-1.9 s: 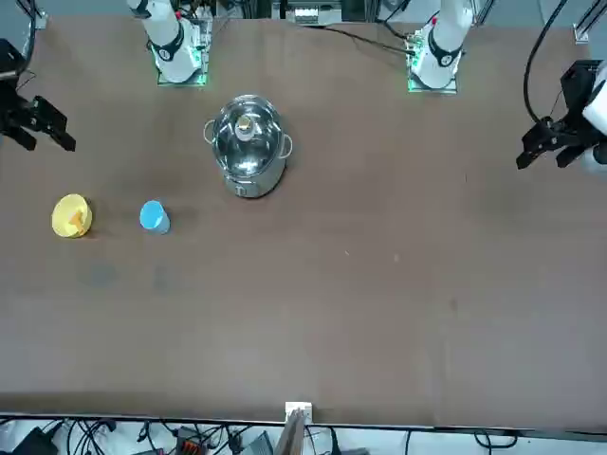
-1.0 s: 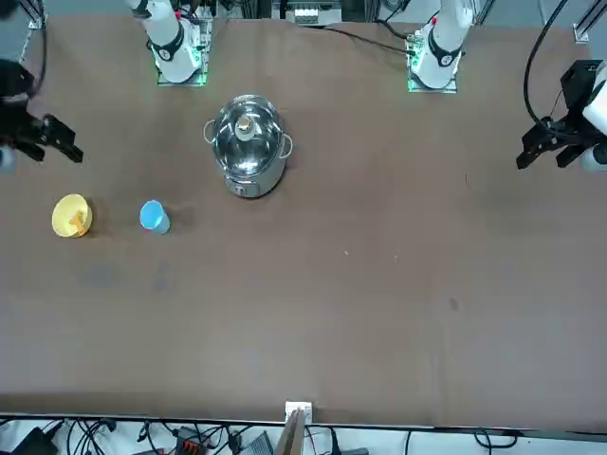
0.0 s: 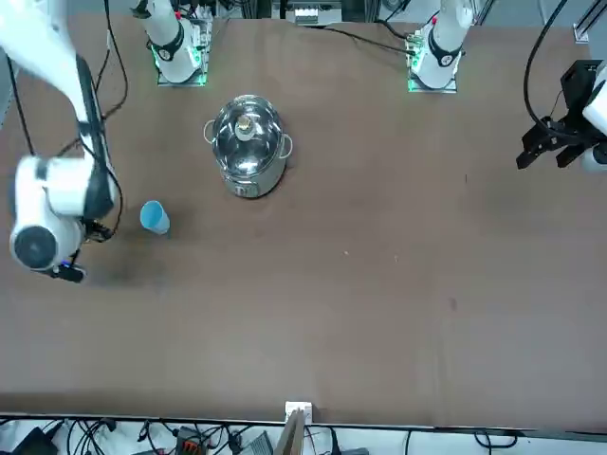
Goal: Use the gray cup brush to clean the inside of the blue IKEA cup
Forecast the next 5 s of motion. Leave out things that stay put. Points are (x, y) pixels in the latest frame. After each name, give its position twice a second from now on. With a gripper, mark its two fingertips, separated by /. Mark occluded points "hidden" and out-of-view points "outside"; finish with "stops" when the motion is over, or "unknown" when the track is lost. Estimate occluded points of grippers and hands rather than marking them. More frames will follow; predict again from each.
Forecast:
left gripper: (107, 234)/(69, 232) (100, 240)/(66, 232) (97, 241)/(66, 230) (95, 240)/(66, 228) (93, 239)/(66, 227) (90, 237)/(70, 228) (86, 234)/(75, 229) (83, 233)/(78, 230) (80, 235)/(74, 232) (75, 237)/(69, 234) (70, 239)/(64, 236)

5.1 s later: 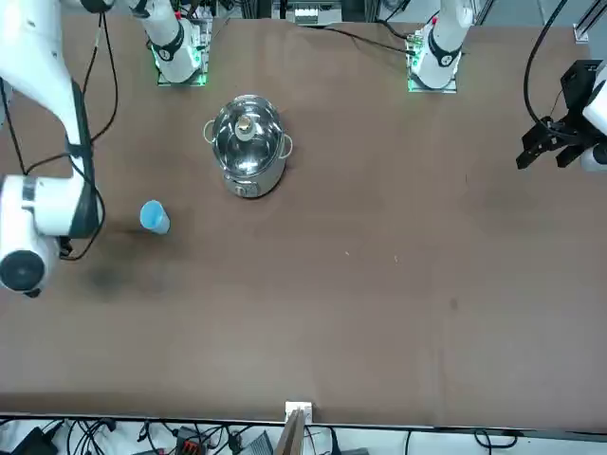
orange cup brush: hidden (82, 227) (103, 221) (124, 211) (137, 207) (141, 204) (144, 206) (145, 211) (143, 212) (146, 217) (154, 214)
left gripper: (68, 240)/(63, 237) (78, 234)/(72, 230) (103, 224)/(100, 218) (124, 213)/(124, 207) (136, 207)/(138, 202) (140, 206)/(143, 200) (143, 207)/(146, 201) (143, 212)/(146, 207) (142, 213)/(145, 208) (146, 218)/(149, 212) (155, 214)/(157, 209)

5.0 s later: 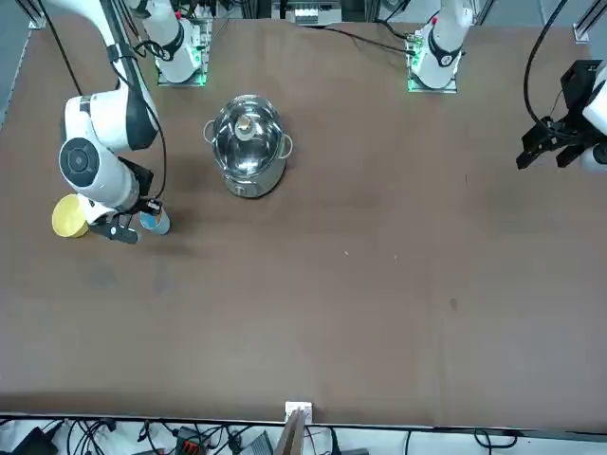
orange cup brush: (154, 214) (150, 209) (146, 216) (141, 224) (149, 220) (149, 211) (143, 211) (141, 222) (150, 225) (157, 220) (155, 217)
left gripper: (155, 214)/(157, 209) (151, 209)/(154, 204) (147, 217)/(149, 211) (142, 225)/(145, 219) (149, 223)/(152, 217) (150, 214)/(153, 209) (144, 214)/(147, 209) (142, 224)/(145, 218) (149, 229)/(152, 223) (155, 224)/(157, 218) (153, 221)/(155, 215)

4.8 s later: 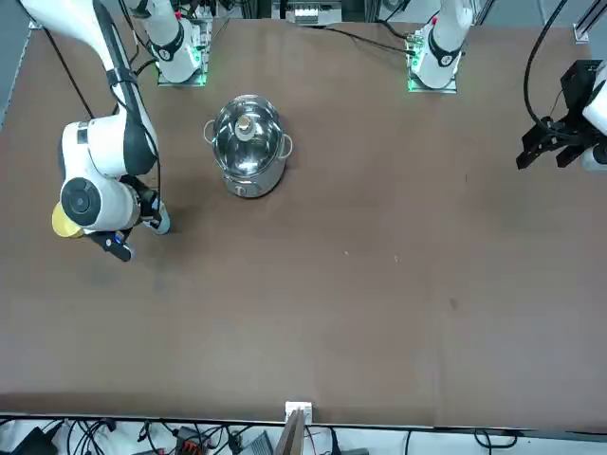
orange cup brush: (157, 218) (152, 216) (150, 222) (150, 226) (147, 224) (119, 225) (90, 225) hidden hidden hidden hidden
left gripper: (156, 222)/(157, 216) (151, 220)/(153, 214) (149, 226)/(151, 220) (149, 230)/(151, 224) (145, 228)/(146, 222) (118, 228)/(117, 223) (91, 228)/(88, 224) (82, 229)/(77, 226) (79, 231)/(73, 228) stops

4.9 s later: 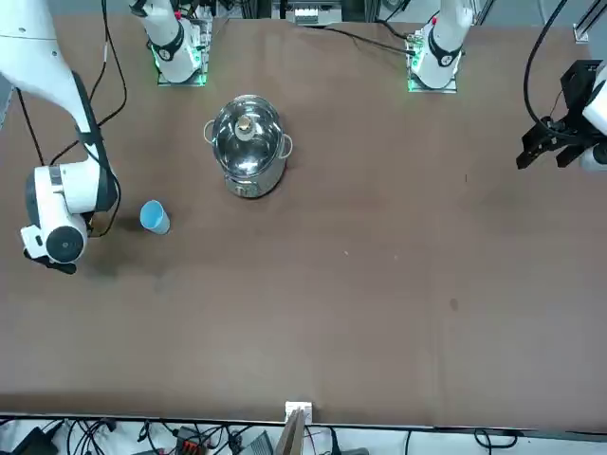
left gripper: (81, 232)/(75, 230) (87, 234)/(69, 229) (93, 236)/(64, 227) (94, 243)/(61, 234) (89, 247)/(52, 238) (74, 233)/(36, 226) (60, 209)/(21, 202) (46, 185)/(6, 178) (67, 169)/(28, 164) (73, 151)/(35, 149) (74, 151)/(35, 149)

